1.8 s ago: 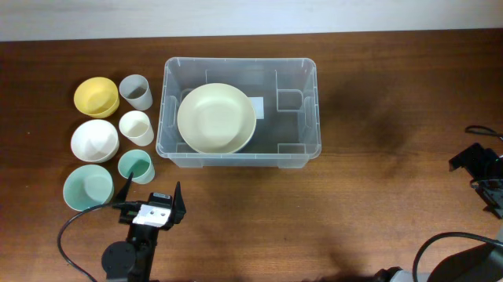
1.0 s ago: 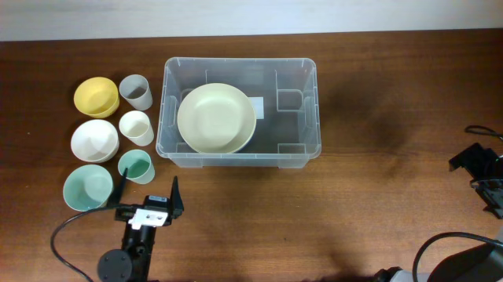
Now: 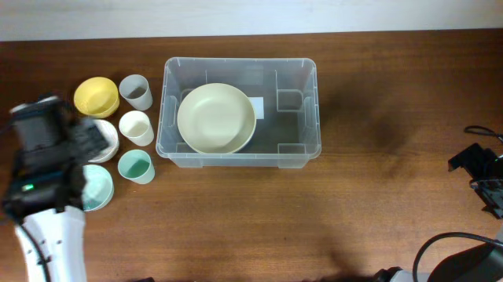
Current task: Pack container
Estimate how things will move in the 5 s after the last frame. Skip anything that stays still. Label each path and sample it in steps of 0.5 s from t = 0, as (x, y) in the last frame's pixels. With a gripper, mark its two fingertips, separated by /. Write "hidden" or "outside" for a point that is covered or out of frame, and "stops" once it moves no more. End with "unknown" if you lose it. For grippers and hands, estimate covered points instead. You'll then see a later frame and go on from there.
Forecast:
teal bowl: (88, 188) (88, 188) (88, 188) (88, 188) (88, 188) (86, 190) (82, 194) (83, 156) (90, 56) (236, 47) (276, 69)
robot's left gripper: (42, 155)/(87, 130) (37, 211)/(63, 170) (65, 218)/(81, 179) (78, 222)/(93, 185) (86, 225)/(100, 189) (93, 215)/(97, 202) (86, 215)/(86, 215) (57, 210)/(57, 210) (49, 81)/(49, 81) (243, 52)/(243, 52) (257, 79)/(257, 79)

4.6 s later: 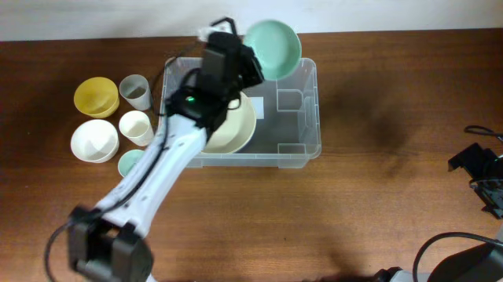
teal bowl: (272, 49) (277, 74) (282, 98) (281, 104) (280, 109) (279, 114) stops
white bowl: (95, 141) (95, 141) (95, 141) (95, 141) (95, 141) (95, 141) (95, 141) (95, 141) (95, 141) (92, 146) (90, 150)
robot's left gripper: (252, 59)/(252, 59) (259, 84)/(259, 84) (264, 104)/(264, 104) (260, 105)/(262, 104) (259, 106)/(262, 106) (258, 107)/(262, 107) (229, 71)/(247, 70) (70, 122)/(102, 92) (74, 178)/(91, 143) (85, 176)/(96, 152) (89, 165)/(91, 160)

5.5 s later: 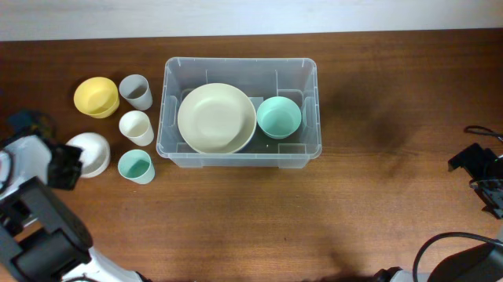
white bowl: (87, 155) (31, 117) (115, 102) (233, 94) (279, 97) (277, 108) (278, 111) (278, 114) stops
robot's left gripper: (75, 175)/(75, 175) (8, 160)/(8, 160) (137, 60)/(137, 60) (250, 84)/(250, 84) (256, 101)/(256, 101) (255, 110)/(255, 110) (252, 111)/(260, 110) (249, 79)/(269, 77) (84, 77)/(117, 48) (66, 125)/(85, 93) (81, 139)/(98, 110)

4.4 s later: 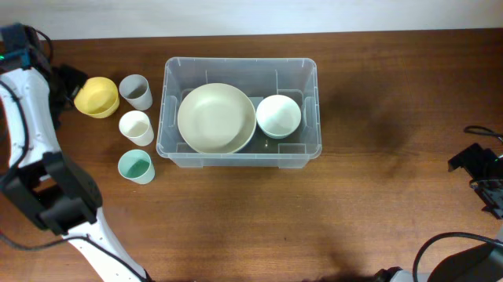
yellow bowl: (97, 97) (97, 98) (96, 110) (50, 95) (142, 3) (289, 66) (282, 96) (278, 105) (278, 111) (282, 111) (283, 111)
robot's left gripper: (59, 119)/(79, 85) (80, 138)/(98, 109) (86, 125)/(86, 125) (40, 112)/(40, 112) (143, 15)/(143, 15) (270, 71)/(270, 71) (260, 97)/(260, 97) (257, 103)/(257, 103) (256, 108)/(260, 108) (263, 105)/(263, 105) (264, 105)/(265, 105)

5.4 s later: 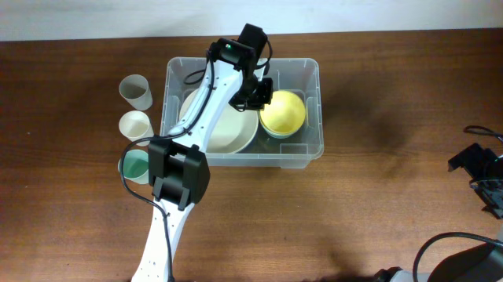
grey cup: (136, 92) (136, 92) (136, 92) (136, 92) (136, 92) (125, 86) (98, 72) (102, 53) (177, 59) (247, 108) (256, 130)
robot's left gripper: (262, 107)/(264, 107) (257, 105)/(262, 105) (188, 53)/(227, 50) (87, 75)/(125, 56) (92, 94)/(126, 76) (104, 107)/(132, 92) (111, 90)/(111, 90) (43, 41)/(43, 41) (173, 62)/(173, 62) (238, 113)/(238, 113) (245, 116)/(245, 116)

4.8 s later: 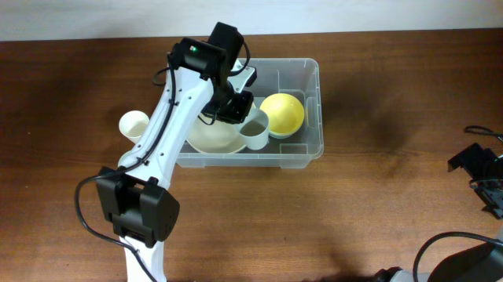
grey cup: (253, 128) (260, 132) (267, 136) (270, 142) (272, 146) stops
cream cup: (136, 128) (136, 128) (136, 128) (136, 128) (136, 128) (136, 128) (136, 128) (136, 130) (169, 111) (223, 77) (257, 109)
robot's left gripper: (240, 120)/(240, 120) (249, 120)/(249, 120) (254, 126)/(256, 127) (246, 121)/(258, 125) (175, 76)/(199, 76) (104, 105)/(127, 96) (106, 138)/(126, 128) (121, 139)/(125, 137) (91, 88)/(91, 88) (194, 64)/(194, 64) (257, 118)/(257, 118)

